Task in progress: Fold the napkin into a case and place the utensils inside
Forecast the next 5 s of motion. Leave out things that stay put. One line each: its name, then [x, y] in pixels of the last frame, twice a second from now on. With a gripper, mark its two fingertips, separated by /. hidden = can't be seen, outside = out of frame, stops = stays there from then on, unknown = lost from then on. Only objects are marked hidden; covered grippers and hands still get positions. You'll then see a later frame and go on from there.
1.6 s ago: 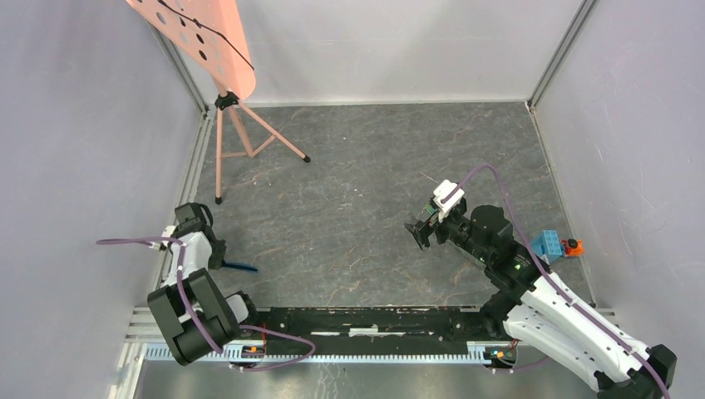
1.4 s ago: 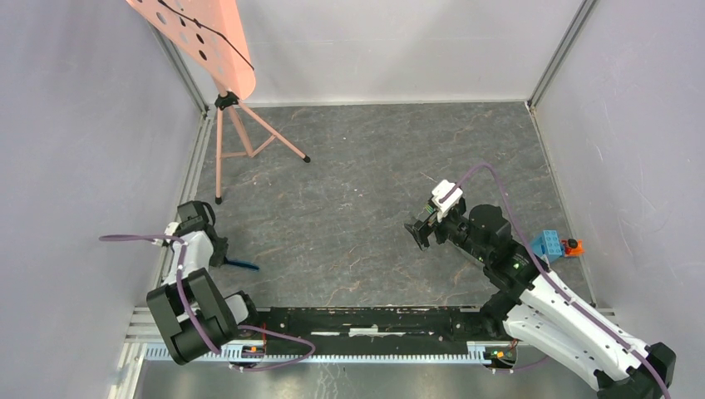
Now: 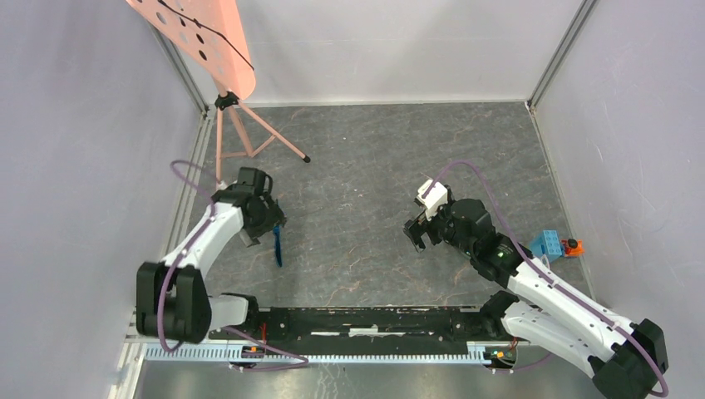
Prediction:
blue knife: [277, 231] [277, 231] [275, 231] [275, 228] [303, 225] [342, 221] [358, 222] [359, 228] [357, 232] [354, 224] [346, 222]
robot's left gripper: [259, 241]/[280, 226] [262, 244]/[283, 239] [278, 242]/[280, 241] [278, 236]/[279, 236] [306, 234]/[306, 234] [349, 233]/[350, 233] [371, 234]/[372, 233] [356, 222]/[366, 224] [348, 216]/[349, 218] [346, 208]/[346, 208] [339, 205]/[339, 205]
robot's right gripper: [404, 229]/[427, 206] [404, 229]/[427, 206] [405, 230]/[427, 207] [405, 230]/[428, 208] [385, 241]/[404, 224] [363, 257]/[377, 243] [368, 246]/[368, 246] [369, 250]/[369, 250] [367, 259]/[367, 259] [358, 246]/[364, 228] [331, 212]/[346, 195]

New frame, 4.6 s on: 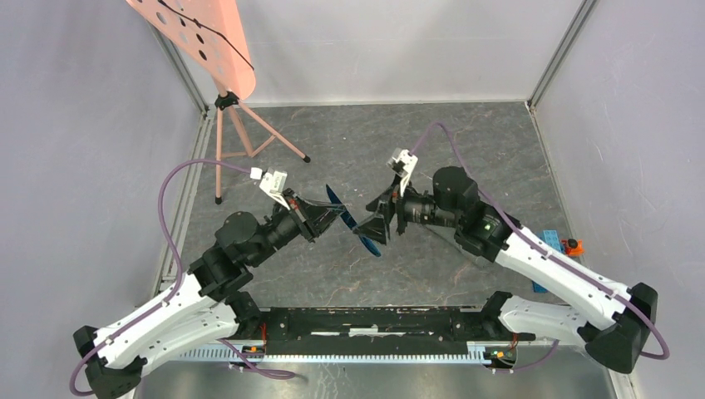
blue knife: [352, 222] [345, 221] [343, 219] [343, 219] [345, 217] [349, 215] [349, 214] [352, 227] [359, 260] stops
robot's left gripper: [345, 205]/[345, 205] [337, 206]/[337, 206] [335, 204]/[335, 204] [335, 202]/[335, 202] [336, 202]/[336, 202] [340, 200]/[340, 200] [341, 200]/[341, 200] [342, 200]/[343, 200] [331, 199]/[344, 196] [312, 232]/[328, 222] [278, 253]/[294, 238]
robot's right gripper: [353, 229]/[365, 208] [330, 213]/[342, 200] [334, 222]/[344, 210] [334, 222]/[342, 212] [339, 215]/[339, 215] [340, 215]/[352, 203] [341, 214]/[349, 207] [346, 209]/[346, 209] [403, 191]/[403, 191] [375, 249]/[382, 220] [366, 253]/[362, 229]

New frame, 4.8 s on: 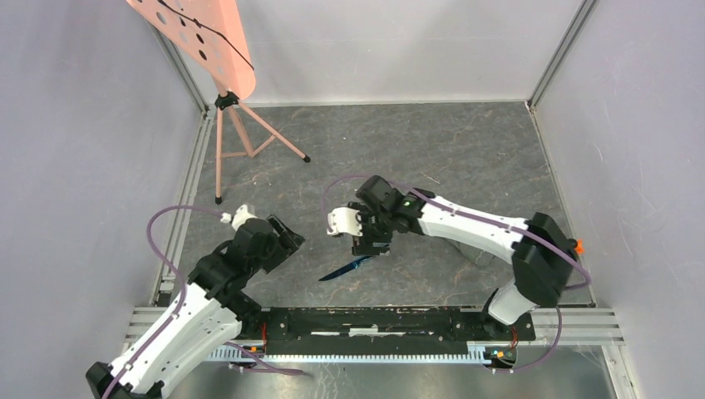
blue knife: [355, 262] [355, 262] [353, 259] [352, 259] [365, 250] [393, 230] [418, 217] [422, 219] [430, 222] [438, 226] [444, 228]
robot's left gripper: [284, 253]/[301, 238] [272, 256]/[288, 240] [269, 257]/[285, 241] [266, 257]/[282, 241] [265, 258]/[281, 242] [288, 244]/[304, 233] [314, 240]/[329, 233] stops
robot's right gripper: [370, 252]/[367, 224] [366, 266]/[361, 245] [361, 262]/[359, 253] [360, 255]/[360, 255] [370, 255]/[370, 255] [402, 228]/[402, 228] [422, 217]/[422, 217] [429, 223]/[429, 223] [438, 226]/[438, 226] [449, 232]/[449, 232] [455, 234]/[455, 234]

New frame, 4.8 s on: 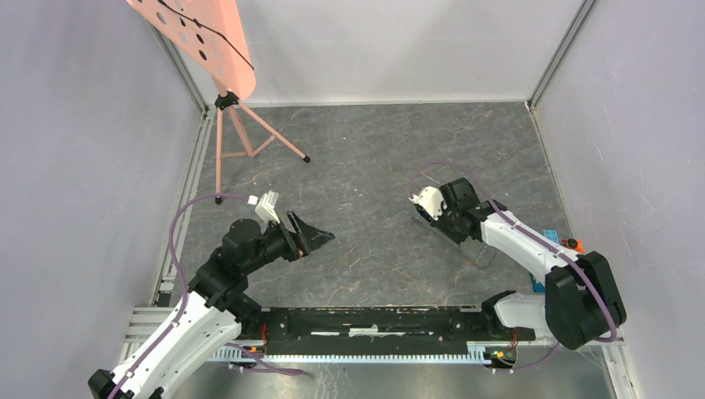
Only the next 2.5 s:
robot's left gripper: [319, 240]/[333, 235] [320, 240]/[333, 235] [320, 241]/[333, 235] [320, 241]/[334, 236] [314, 220]/[330, 217] [261, 166]/[284, 166]
robot's right gripper: [454, 233]/[454, 233] [458, 235]/[458, 235] [459, 238]/[459, 238] [454, 238]/[463, 227] [455, 181]/[490, 159] [538, 161]/[590, 154]

